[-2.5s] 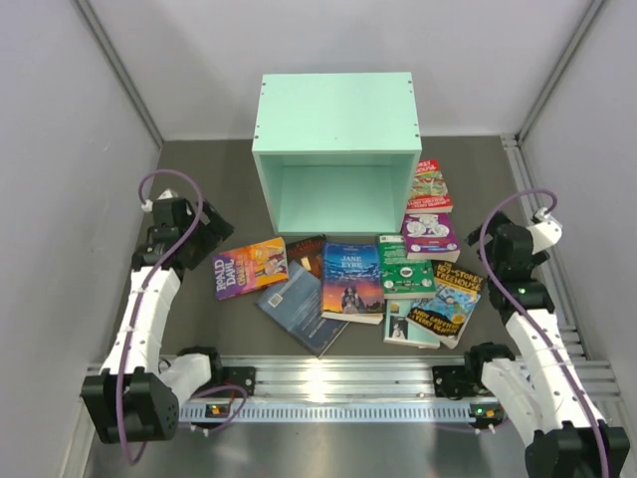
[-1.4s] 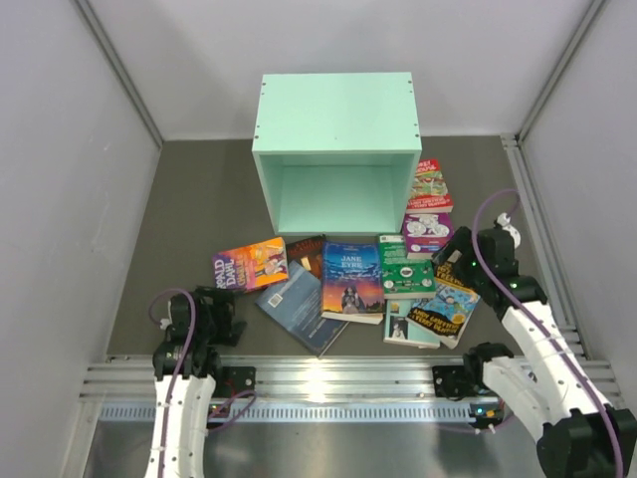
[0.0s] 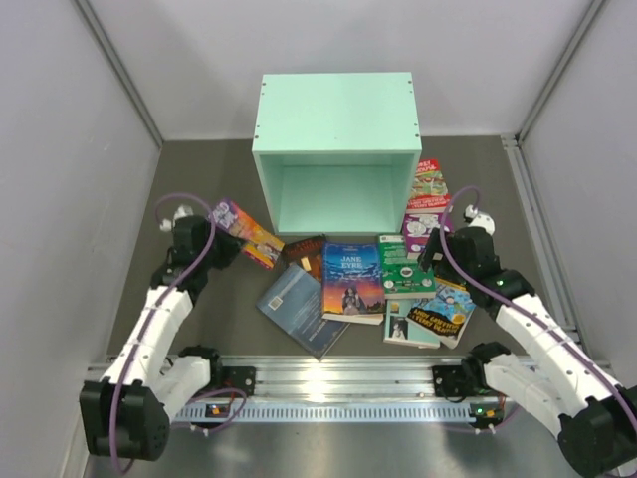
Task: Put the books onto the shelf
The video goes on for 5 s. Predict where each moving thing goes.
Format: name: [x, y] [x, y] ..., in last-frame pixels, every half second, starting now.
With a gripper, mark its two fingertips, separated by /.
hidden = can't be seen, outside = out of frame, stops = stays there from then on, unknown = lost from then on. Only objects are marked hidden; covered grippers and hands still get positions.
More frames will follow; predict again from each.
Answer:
orange and purple Roald Dahl book: [245, 234] [266, 168] [288, 103] [284, 93] [286, 102] stops
blue and orange Jane Eyre book: [352, 283] [352, 283] [352, 283] [352, 283] [352, 283] [352, 283] [352, 283] [352, 283] [352, 284] [367, 285] [362, 282]
green book: [406, 267] [406, 267] [406, 267] [406, 267] [406, 267] [406, 267] [406, 267] [406, 267] [406, 267] [424, 267] [426, 267]
black, yellow and blue Treehouse book: [446, 303] [446, 303] [446, 303] [446, 303] [446, 303] [446, 303] [446, 303] [446, 303] [446, 303] [462, 304] [462, 304]
robot's left gripper: [242, 245]/[245, 241] [235, 115]/[239, 115] [278, 92]/[279, 90] [268, 105]/[268, 102] [257, 104]/[264, 87] [203, 133]/[233, 116] [195, 227]/[227, 207] [282, 288]/[310, 280] [315, 294]/[340, 286] [343, 296]/[348, 295] [339, 285]/[346, 284]
robot's right gripper: [421, 258]/[454, 267] [418, 260]/[452, 268] [420, 259]/[455, 267] [414, 265]/[449, 271] [415, 270]/[450, 275] [414, 276]/[448, 280] [393, 275]/[425, 280] [374, 283]/[384, 284] [373, 290]/[377, 291] [370, 292]/[373, 293] [360, 288]/[386, 293]

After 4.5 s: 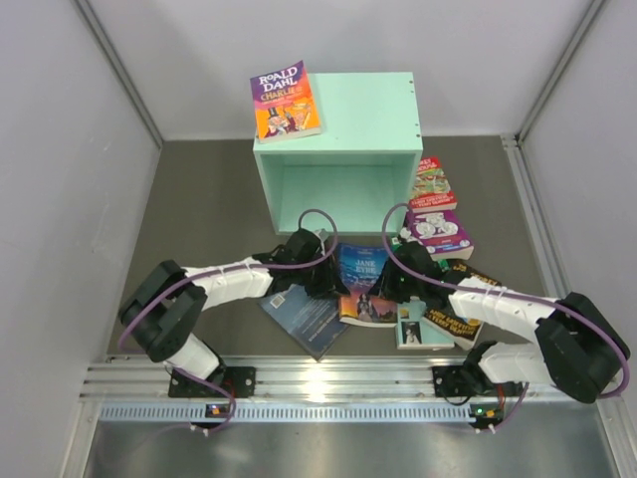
blue and orange Jane Eyre book: [367, 285] [362, 282] [347, 262] [346, 231] [330, 235] [303, 316] [289, 350] [291, 389] [293, 407] stops
robot's left gripper: [343, 296]/[348, 295] [339, 285]/[346, 284] [330, 229]/[337, 233] [336, 177]/[344, 179] [347, 143]/[354, 144] [313, 254]/[316, 254] [295, 293]/[314, 290] [286, 264]/[314, 271] [266, 304]/[302, 306] [266, 334]/[299, 328] [270, 333]/[302, 326]
robot's right gripper: [370, 292]/[373, 293] [361, 288]/[386, 293] [381, 301]/[411, 307] [383, 305]/[412, 311] [369, 295]/[391, 301] [359, 288]/[379, 295] [350, 277]/[367, 286] [354, 285]/[372, 295] [334, 313]/[358, 319] [324, 307]/[350, 308] [344, 288]/[373, 286]

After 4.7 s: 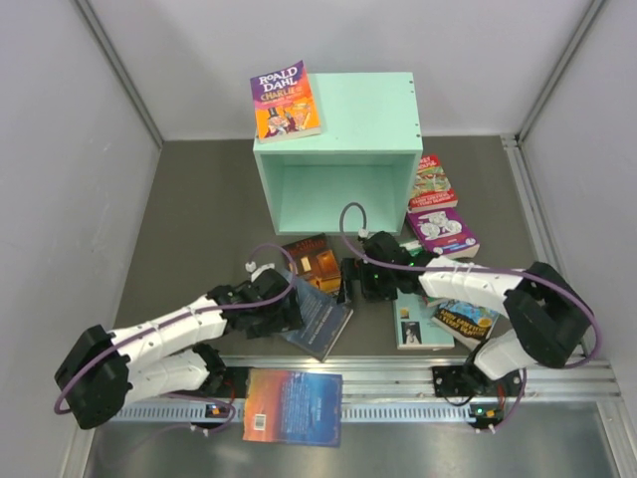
dark blue book: [304, 314] [306, 309] [308, 305] [309, 302] [309, 301] [309, 301] [304, 302] [303, 305] [322, 248] [351, 162] [378, 104]
robot's left gripper: [270, 333]/[302, 326] [272, 331]/[304, 325] [272, 314]/[303, 306] [280, 308]/[309, 300] [278, 307]/[307, 299] [282, 311]/[310, 302] [276, 316]/[306, 307] [274, 319]/[304, 310] [271, 290]/[302, 281] [269, 291]/[299, 281] [265, 290]/[296, 280]
robot's right gripper: [338, 300]/[368, 298] [326, 304]/[352, 302] [323, 326]/[342, 325] [327, 326]/[336, 326] [310, 321]/[333, 326] [318, 306]/[345, 309] [305, 304]/[331, 307] [318, 313]/[320, 314] [341, 281]/[344, 280] [400, 113]/[404, 113] [399, 119]/[401, 119]

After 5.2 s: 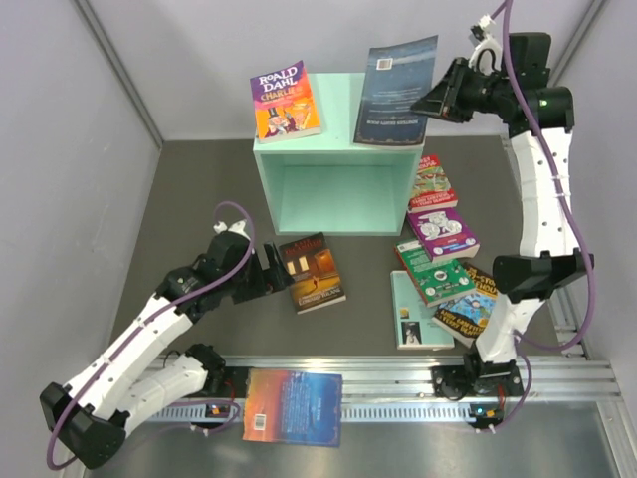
dark blue book: [395, 93] [381, 107] stops
brown Edward Tulane book: [313, 273] [313, 273] [313, 273] [313, 273] [313, 273] [313, 273] [312, 274] [316, 277] [325, 231] [353, 77] [376, 83]
robot's left gripper: [262, 291]/[293, 281] [258, 290]/[290, 282] [259, 291]/[291, 283] [263, 297]/[295, 289] [276, 307]/[307, 299] [289, 298]/[317, 289] [295, 297]/[321, 288] [282, 299]/[308, 289] [263, 297]/[292, 286] stops
robot's right gripper: [412, 109]/[414, 110] [400, 114]/[406, 117] [403, 93]/[435, 102] [448, 140]/[485, 152] [360, 270]/[390, 273] [326, 267]/[348, 274] [315, 271]/[327, 276] [326, 284]/[327, 284] [331, 243]/[332, 243] [367, 95]/[369, 95] [388, 91]/[390, 92]

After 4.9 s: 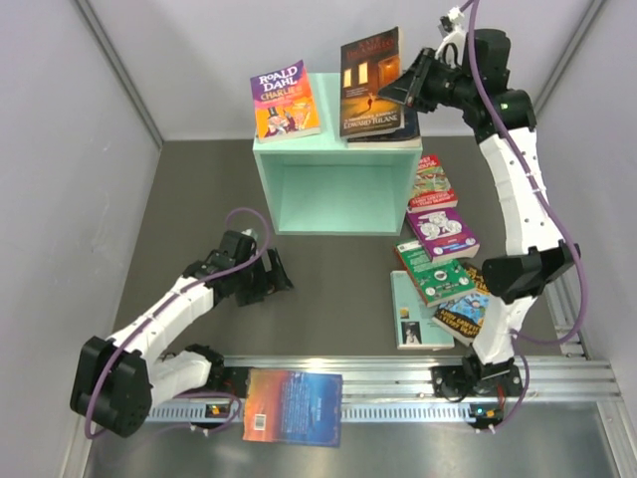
orange and purple Roald Dahl book: [286, 103] [286, 103] [285, 103] [285, 103] [285, 103] [282, 103] [277, 103] [274, 103] [274, 103] [272, 97] [270, 92]
brown Edward Tulane book: [372, 84] [386, 81] [376, 89] [351, 104] [347, 107] [344, 107] [338, 107] stops
robot's left gripper: [263, 298]/[291, 287] [263, 297]/[291, 286] [264, 298]/[292, 287] [264, 291]/[293, 280] [267, 207]/[298, 197] [259, 154]/[292, 144] [254, 160]/[288, 150] [233, 117]/[271, 105] [221, 116]/[248, 99] [255, 108]/[264, 100] [251, 87]/[254, 85]
robot's right gripper: [382, 94]/[384, 95] [392, 93]/[394, 94] [400, 94]/[412, 102] [407, 95]/[425, 105] [430, 89]/[436, 94] [421, 114]/[424, 117] [411, 121]/[415, 124] [410, 108]/[416, 112] [412, 106]/[426, 115] [413, 118]/[427, 128] [412, 121]/[426, 131]

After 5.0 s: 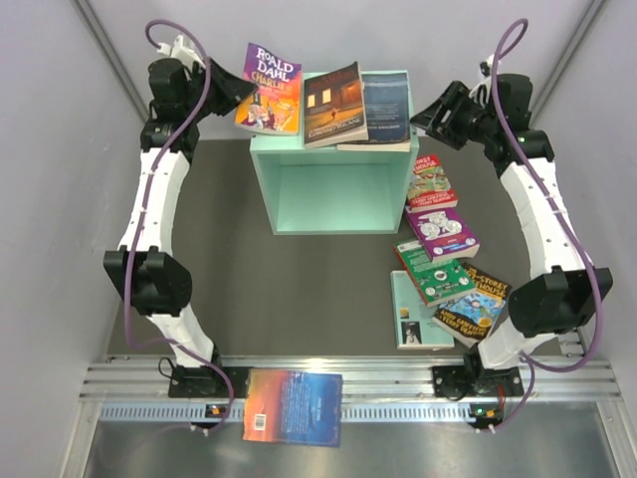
orange and purple Roald Dahl book: [270, 92] [303, 67] [333, 69] [347, 97] [346, 98] [346, 98] [345, 98] [355, 102] [359, 108] stops
robot's left gripper: [251, 87]/[254, 85] [251, 26]/[251, 24] [337, 86]/[338, 82] [319, 92]/[333, 69] [301, 97]/[325, 77] [281, 104]/[309, 87] [287, 105]/[313, 90] [307, 105]/[331, 92] [323, 104]/[347, 90] [327, 104]/[351, 87] [286, 97]/[313, 77]
robot's right gripper: [412, 121]/[426, 131] [412, 126]/[425, 136] [412, 126]/[425, 136] [421, 103]/[434, 114] [420, 92]/[432, 104] [410, 89]/[420, 99] [392, 90]/[402, 99] [396, 95]/[400, 99] [394, 97]/[396, 99] [394, 99]/[397, 102] [421, 103]/[437, 119]

